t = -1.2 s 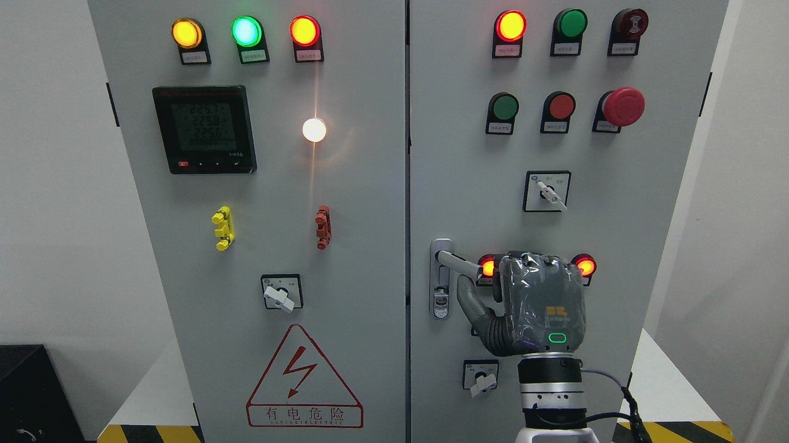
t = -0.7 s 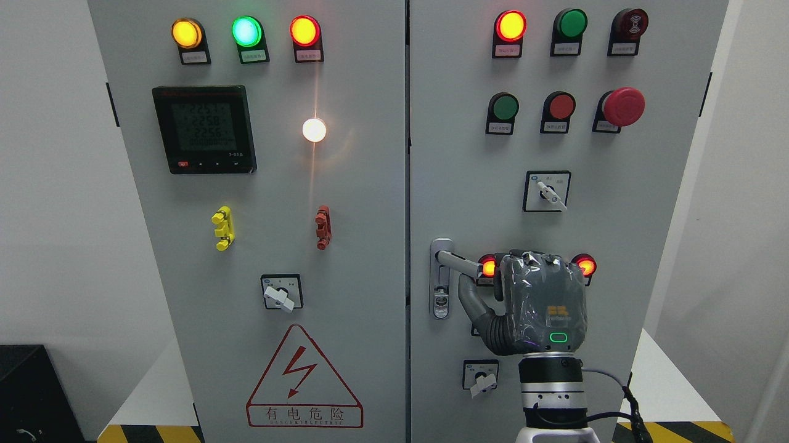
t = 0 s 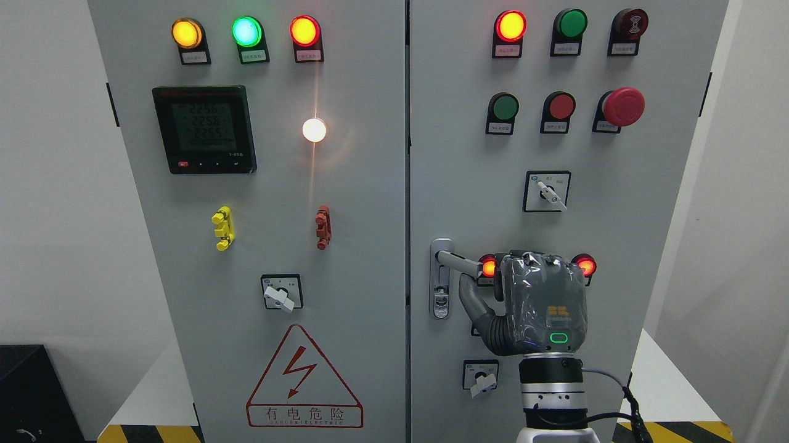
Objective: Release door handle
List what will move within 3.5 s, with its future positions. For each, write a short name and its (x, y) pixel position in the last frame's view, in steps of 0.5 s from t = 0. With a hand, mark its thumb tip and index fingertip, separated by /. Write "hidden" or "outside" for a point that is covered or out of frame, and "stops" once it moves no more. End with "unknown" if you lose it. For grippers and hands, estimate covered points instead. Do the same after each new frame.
five-fingered robot hand: (464, 277)/(487, 265) (464, 277)/(489, 264) (464, 291)/(492, 274) (464, 326)/(494, 300) (470, 359)/(499, 319) (497, 376)/(520, 306) (517, 362)/(548, 287) (534, 351)/(571, 271)

